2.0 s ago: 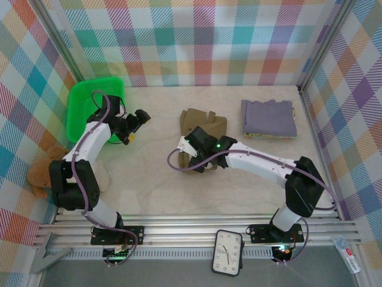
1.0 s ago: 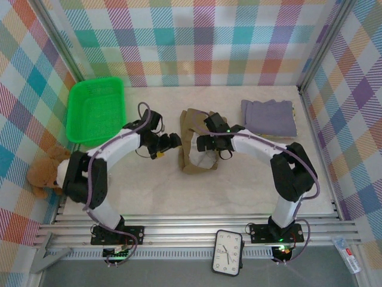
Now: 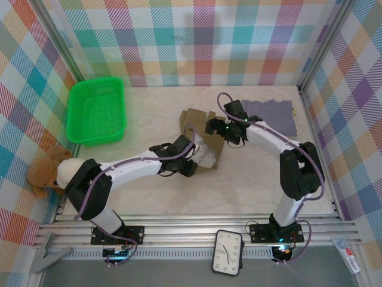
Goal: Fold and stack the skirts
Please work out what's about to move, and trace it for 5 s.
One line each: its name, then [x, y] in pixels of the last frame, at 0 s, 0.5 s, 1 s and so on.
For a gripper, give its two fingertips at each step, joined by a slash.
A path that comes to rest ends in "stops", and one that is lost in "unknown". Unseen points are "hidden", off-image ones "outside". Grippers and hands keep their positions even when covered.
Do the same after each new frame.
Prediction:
olive brown skirt: [201, 140] [201, 141] [201, 141] [200, 139] [200, 138] [202, 141] [203, 144] [203, 144] [204, 143] [206, 135] [195, 105]
robot's left gripper: [187, 165]/[193, 169] [187, 168]/[188, 169] [186, 167]/[187, 167] [183, 165]/[184, 166] [170, 149]/[171, 149] [171, 162]/[171, 162] [172, 162]/[172, 162] [172, 162]/[172, 162] [171, 162]/[171, 162] [166, 112]/[167, 112] [158, 61]/[159, 61]
robot's right gripper: [208, 131]/[226, 137] [205, 130]/[217, 138] [201, 131]/[209, 137] [206, 135]/[207, 135] [231, 126]/[231, 126] [238, 161]/[239, 163] [233, 152]/[240, 166] [231, 149]/[235, 163] [234, 157]/[235, 158] [250, 119]/[250, 120] [242, 68]/[243, 69]

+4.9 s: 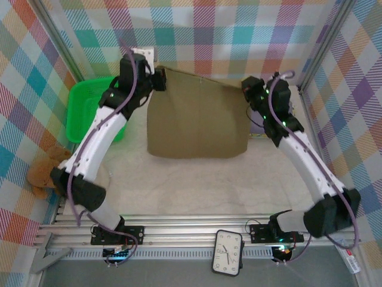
olive brown skirt: [197, 117] [186, 61] [187, 135] [187, 135] [187, 135] [187, 136] [187, 142] [187, 146] [184, 146] [183, 144] [183, 143]
robot's left gripper: [161, 71]/[161, 71] [145, 47]/[146, 47] [137, 160]/[158, 161] [155, 131]/[175, 126] [157, 120]/[174, 113] [158, 132]/[174, 123] [160, 149]/[175, 138] [160, 155]/[176, 143] [154, 157]/[170, 145] [147, 160]/[162, 147] [137, 159]/[152, 145]
robot's right gripper: [246, 79]/[246, 80] [235, 49]/[235, 50] [229, 152]/[239, 161] [209, 135]/[223, 145] [192, 143]/[207, 155] [201, 141]/[214, 154] [209, 131]/[223, 142] [214, 125]/[228, 136] [202, 147]/[216, 160] [200, 138]/[214, 150] [223, 141]/[237, 154]

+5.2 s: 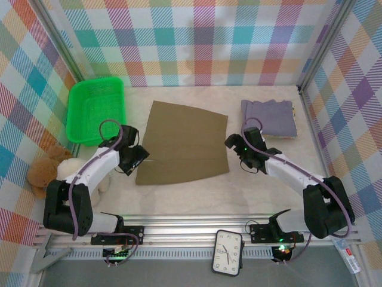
olive brown skirt: [183, 143] [183, 143] [183, 143] [183, 144] [182, 144] [182, 145] [182, 145] [181, 146] [183, 141] [184, 135] [183, 128]
robot's left gripper: [133, 168]/[144, 157] [134, 187]/[140, 180] [138, 185]/[143, 177] [136, 187]/[142, 179] [139, 180]/[141, 177] [141, 184]/[141, 184] [141, 184]/[141, 183] [141, 184]/[141, 183] [140, 183]/[141, 183] [135, 152]/[135, 152] [137, 116]/[137, 116]
robot's right gripper: [230, 142]/[244, 156] [233, 141]/[247, 155] [232, 141]/[246, 154] [231, 140]/[245, 154] [230, 139]/[244, 153] [229, 163]/[236, 170] [225, 168]/[229, 172] [223, 169]/[228, 174] [224, 170]/[225, 170] [230, 157]/[230, 157] [234, 133]/[234, 133]

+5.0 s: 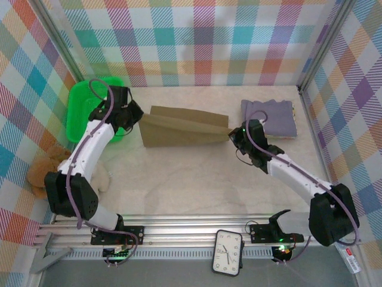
olive brown skirt: [183, 128] [184, 126] [184, 126] [183, 124] [183, 128] [183, 133] [182, 145] [181, 147] [179, 147] [174, 146] [173, 146]
robot's left gripper: [137, 115]/[137, 115] [142, 103]/[142, 103] [145, 103]/[145, 103] [147, 102]/[149, 101] [148, 109]/[161, 97] [160, 127]/[173, 114] [155, 150]/[167, 135] [155, 133]/[169, 120] [152, 138]/[166, 125] [145, 138]/[158, 125] [153, 132]/[166, 118]
robot's right gripper: [234, 132]/[234, 133] [235, 125]/[235, 125] [230, 122]/[230, 122] [227, 117]/[228, 118] [212, 107]/[224, 119] [199, 116]/[212, 126] [199, 134]/[211, 144] [216, 131]/[228, 139] [216, 135]/[216, 135] [212, 129]/[216, 130] [210, 124]/[210, 124]

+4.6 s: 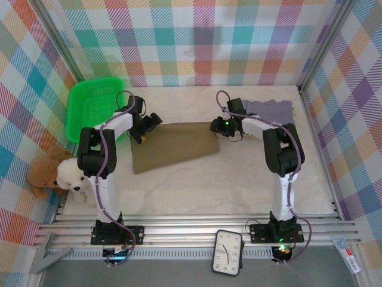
olive brown skirt: [173, 145] [173, 146] [173, 146] [173, 146] [173, 146] [173, 146] [173, 146] [173, 146] [173, 146] [188, 146] [193, 145]
robot's left gripper: [145, 138]/[158, 125] [160, 131]/[172, 117] [172, 131]/[184, 116] [168, 132]/[182, 120] [154, 127]/[169, 119] [164, 154]/[168, 152] [170, 155]/[174, 152] [177, 159]/[181, 156] [177, 160]/[181, 157] [194, 160]/[198, 158] [182, 149]/[195, 145]
robot's right gripper: [211, 129]/[216, 131] [205, 125]/[205, 125] [193, 128]/[195, 129] [197, 127]/[212, 137] [214, 137]/[228, 150] [209, 138]/[222, 150] [205, 140]/[216, 152] [206, 140]/[216, 152] [209, 143]/[209, 144] [225, 149]/[226, 150] [232, 157]/[232, 158]

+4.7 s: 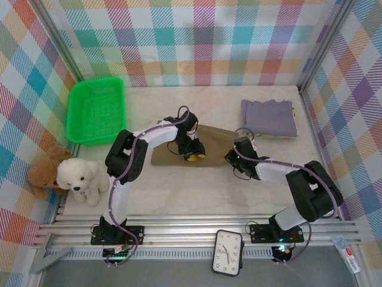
olive brown skirt: [194, 146] [193, 145] [191, 143] [189, 142] [183, 143] [177, 143] [177, 143] [177, 142] [177, 142] [177, 142] [181, 144]
robot's left gripper: [196, 159]/[203, 157] [160, 139]/[172, 133] [156, 150]/[164, 146] [157, 150]/[160, 149] [157, 150]/[160, 149] [158, 150]/[159, 149] [157, 150]/[160, 148] [153, 149]/[159, 145] [149, 138]/[156, 134] [177, 149]/[183, 145] [171, 155]/[177, 152]
robot's right gripper: [230, 156]/[230, 156] [231, 154]/[232, 155] [230, 152]/[231, 152] [221, 133]/[222, 134] [177, 131]/[177, 131] [168, 145]/[169, 145] [168, 149]/[172, 146] [174, 134]/[185, 129] [186, 124]/[189, 124] [187, 130]/[187, 130] [199, 144]/[200, 144]

